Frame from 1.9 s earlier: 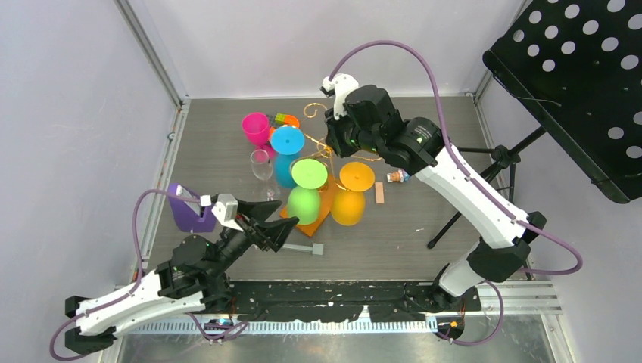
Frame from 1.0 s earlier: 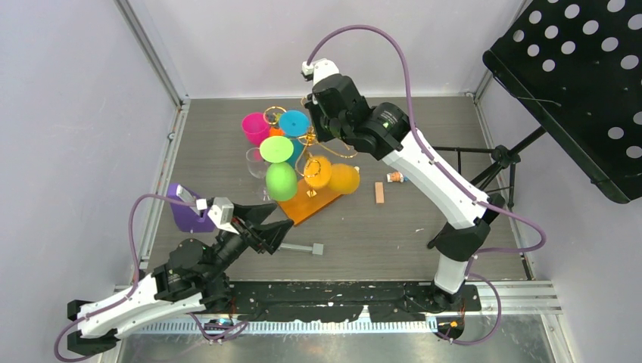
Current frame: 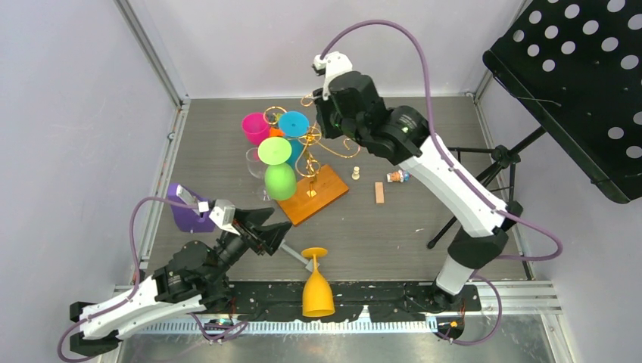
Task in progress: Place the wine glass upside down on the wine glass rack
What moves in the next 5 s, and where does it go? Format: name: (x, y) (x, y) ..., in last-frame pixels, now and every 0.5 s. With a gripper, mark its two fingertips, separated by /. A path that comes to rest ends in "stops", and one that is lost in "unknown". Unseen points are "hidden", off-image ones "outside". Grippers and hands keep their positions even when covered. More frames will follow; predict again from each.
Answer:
yellow-orange wine glass: (317, 288) (328, 286) (347, 284) (363, 285) (376, 286) (383, 285) (360, 271) (347, 270) (344, 273) (345, 280) (347, 283)
robot's left gripper: (275, 210)/(291, 221) (281, 229)/(298, 236) (291, 235)/(311, 248) (302, 226)/(320, 243) (300, 225)/(318, 243) (300, 227)/(317, 244) (304, 229)/(319, 251) (309, 228)/(324, 252) (313, 237)/(320, 250) stops
robot's right gripper: (318, 119)/(324, 116) (382, 154)/(396, 150) (382, 197)/(399, 189) (384, 222)/(401, 218) (377, 265)/(393, 264) (376, 266)/(378, 266) (345, 247)/(346, 247) (327, 246)/(329, 246) (322, 251)/(323, 251) (323, 257)/(324, 256) (324, 259)/(325, 259)

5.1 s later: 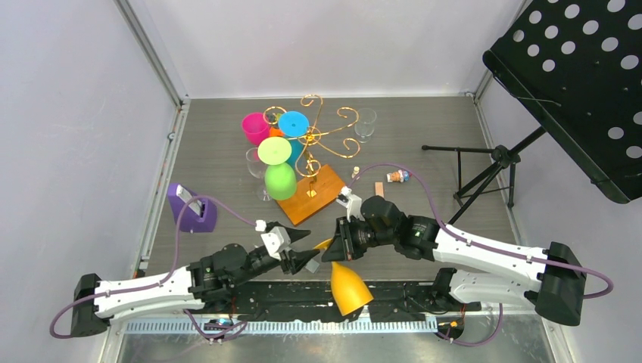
yellow-orange wine glass: (347, 283) (346, 281) (345, 280) (347, 273) (352, 258) (355, 225) (340, 199) (330, 185) (325, 180) (320, 177) (316, 179)
robot's left gripper: (311, 233)/(320, 249) (318, 244)/(318, 245) (316, 245)/(317, 246) (312, 240)/(315, 246) (301, 226)/(310, 240) (299, 228)/(308, 240) (300, 231)/(307, 241) stops
robot's right gripper: (324, 259)/(325, 259) (322, 258)/(325, 257) (325, 261)/(328, 260) (324, 262)/(326, 261) (338, 249)/(340, 248) (361, 199)/(364, 196) (332, 187)/(335, 183) (319, 174)/(322, 171) (319, 171)/(322, 168) (315, 166)/(318, 163) (307, 167)/(309, 164)

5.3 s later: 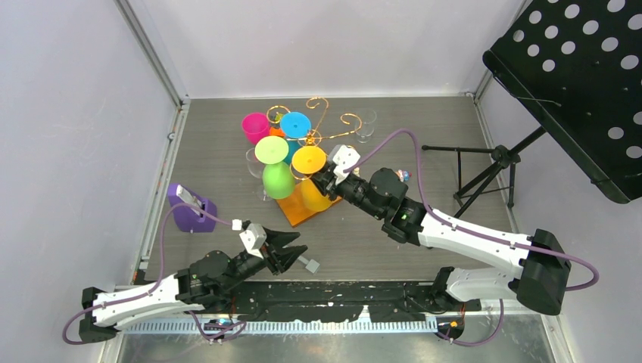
yellow-orange wine glass: (314, 180) (312, 179) (309, 176) (310, 174) (311, 173) (310, 171) (309, 170) (307, 170) (305, 170) (302, 167) (300, 165)
robot's right gripper: (304, 170)/(307, 166) (300, 176)/(304, 169) (297, 181)/(301, 173) (300, 183)/(304, 175) (314, 181)/(325, 166) (308, 171)/(322, 159) (304, 169)/(317, 158) (302, 169)/(313, 159) (301, 167)/(310, 159) (301, 162)/(308, 156) (303, 160)/(303, 159)

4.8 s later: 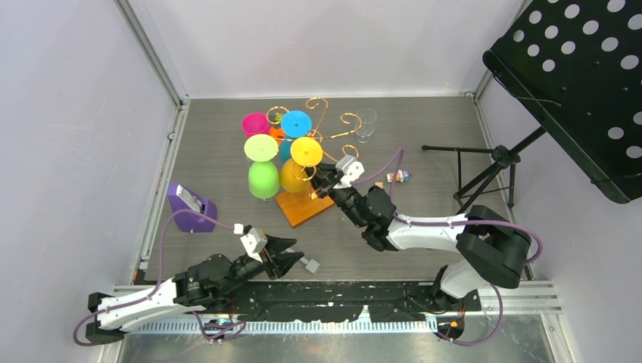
robot's left gripper: (297, 241)/(304, 251) (291, 236)/(298, 248) (266, 149)/(295, 177) (296, 106)/(324, 124) (298, 125)/(324, 142) (307, 128)/(318, 134) (312, 131)/(317, 133) stops

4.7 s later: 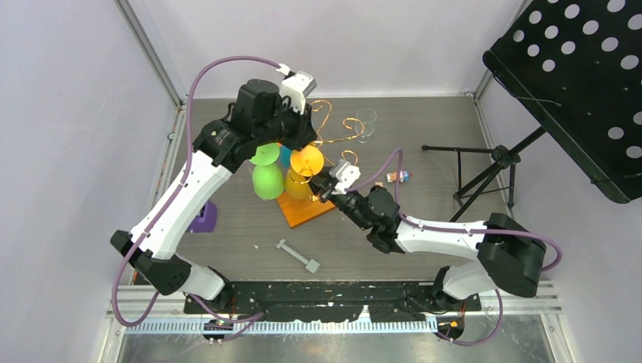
yellow-orange wine glass: (303, 172) (307, 176) (314, 183) (321, 189) (330, 193) (331, 198) (330, 205) (319, 191) (310, 184) (310, 191) (312, 198)
robot's right gripper: (300, 166)/(304, 162) (305, 168)/(309, 165) (317, 170)/(320, 167) (319, 179)/(321, 177) (325, 186)/(327, 183) (327, 191)/(329, 188) (323, 200)/(325, 196) (314, 181)/(316, 178) (304, 173)/(306, 170) (296, 182)/(297, 179) (306, 191)/(308, 188)

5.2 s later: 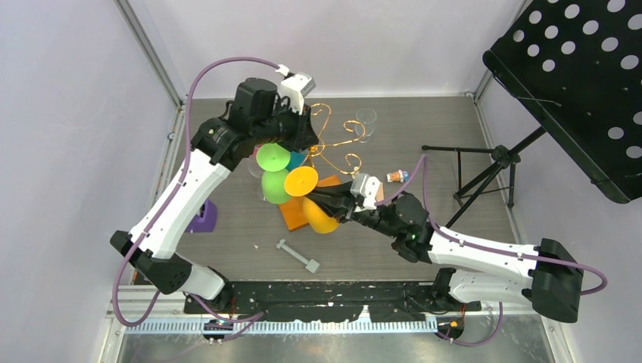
robot's left gripper: (315, 139)/(318, 141) (315, 139)/(318, 140) (315, 138)/(318, 140) (310, 134)/(320, 139) (290, 115)/(308, 124) (243, 144)/(264, 152) (218, 152)/(241, 151) (231, 148)/(249, 142) (231, 151)/(247, 147) (230, 148)/(245, 146) (236, 137)/(249, 136)
robot's right gripper: (305, 192)/(306, 189) (313, 189)/(314, 186) (310, 187)/(315, 180) (330, 192)/(342, 174) (346, 189)/(360, 174) (348, 127)/(368, 117) (312, 151)/(330, 140) (340, 138)/(360, 129) (332, 128)/(354, 119) (304, 127)/(320, 119) (308, 130)/(321, 123)

